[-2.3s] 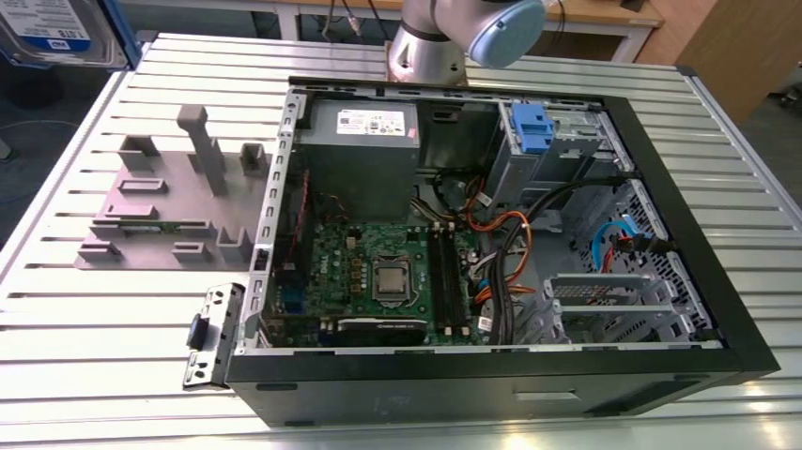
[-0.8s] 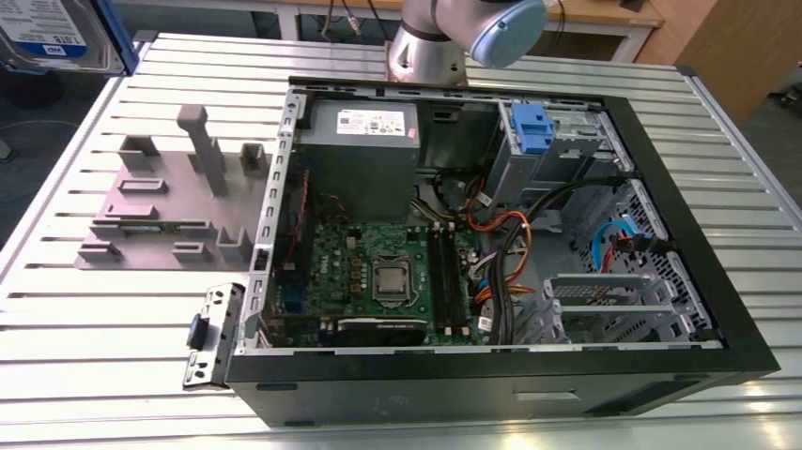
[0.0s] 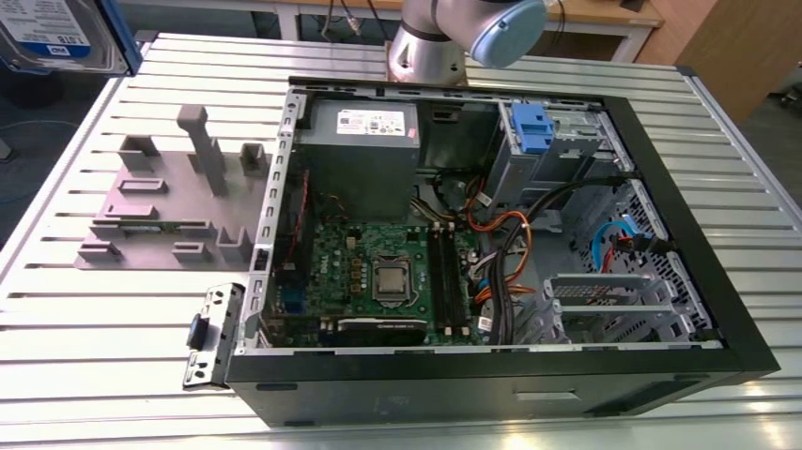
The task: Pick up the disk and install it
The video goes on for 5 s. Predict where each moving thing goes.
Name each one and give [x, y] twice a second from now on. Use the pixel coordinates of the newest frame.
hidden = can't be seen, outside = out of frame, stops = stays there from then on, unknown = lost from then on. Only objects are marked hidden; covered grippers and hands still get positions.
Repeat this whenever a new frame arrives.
hard drive in blue caddy: [66, 36] [69, 36] [73, 36] [75, 36] [79, 36] [84, 36] [88, 36] [93, 36] [98, 36] [104, 36] [109, 36]

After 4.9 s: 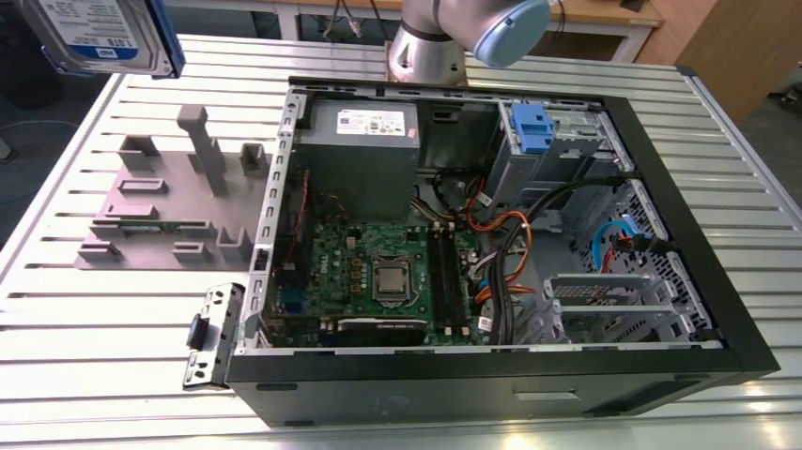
hard drive in blue caddy: [108, 36] [112, 36] [116, 36] [120, 36] [124, 36] [128, 36] [132, 36] [135, 36] [140, 36] [144, 36] [148, 36]

